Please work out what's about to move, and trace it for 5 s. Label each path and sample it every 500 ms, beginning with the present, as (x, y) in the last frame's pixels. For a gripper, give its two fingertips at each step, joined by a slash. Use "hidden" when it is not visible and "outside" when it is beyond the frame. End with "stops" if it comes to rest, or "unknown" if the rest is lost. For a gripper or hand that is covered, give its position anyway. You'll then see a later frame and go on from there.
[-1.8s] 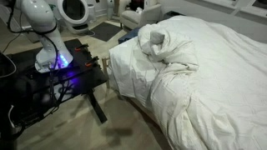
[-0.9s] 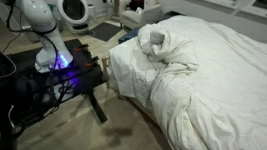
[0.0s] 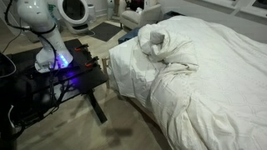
gripper: (129, 4)/outside (142, 6)/(140, 0) (148, 13)/(149, 5) (150, 18)/(151, 9) (154, 22)/(156, 13) (159, 30)/(160, 21) (161, 36)/(163, 28) (163, 37)/(164, 31) (162, 34)/(163, 32) (143, 31)/(143, 30) (121, 31)/(121, 31)

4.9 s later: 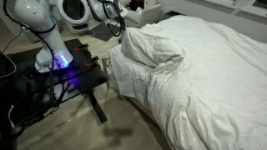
white duvet: (204, 78) (202, 77) (200, 77) (198, 76) (196, 76) stops
gripper: (126, 30)/(126, 30) (114, 29)/(114, 29) (104, 27)/(104, 26) (94, 26)/(94, 26) (90, 26)/(90, 26) (95, 18)/(92, 15) outside outside outside (112, 10)/(107, 6) (112, 17)/(110, 14)

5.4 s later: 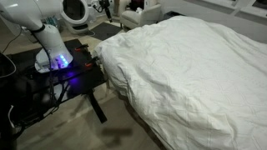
gripper: (112, 21)/(110, 18) (112, 25)/(111, 20) (113, 26)/(111, 21) (115, 25)/(114, 21) (119, 28)/(119, 23) (124, 34)/(124, 29) (128, 38)/(127, 33) (129, 40)/(129, 37) (128, 39)/(128, 38) (124, 38)/(124, 37) (118, 36)/(118, 36)

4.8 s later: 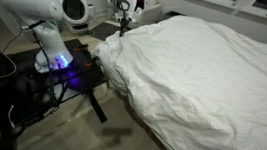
gripper: (120, 36)/(120, 36) (117, 36)/(117, 36) (116, 36)/(116, 36) (116, 35)/(116, 35) (112, 33)/(110, 31) (113, 28)/(108, 23) (123, 26)/(118, 21) (131, 25)/(128, 21) (134, 30)/(133, 26) (132, 36)/(131, 33) (131, 39)/(129, 36)

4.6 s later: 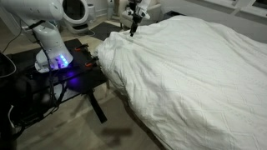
gripper: (131, 36)/(131, 33) (130, 40)/(129, 37) (130, 42)/(128, 38) (130, 42)/(128, 39) (127, 43)/(122, 39) (124, 48)/(117, 44) (119, 55)/(114, 52) (120, 57)/(114, 55) (120, 60)/(115, 59) (117, 63)/(116, 62) (115, 63)/(115, 63)

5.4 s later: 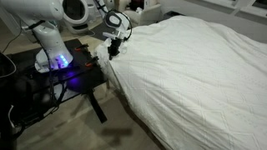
gripper: (110, 60)/(110, 60) (107, 57)/(107, 57) (105, 56)/(105, 56) (105, 51)/(105, 51) (105, 50)/(104, 50) (105, 50)/(104, 50) (106, 50)/(106, 50) (107, 55)/(107, 55) (108, 54)/(106, 54) (109, 55)/(105, 54) (109, 54)/(103, 54)

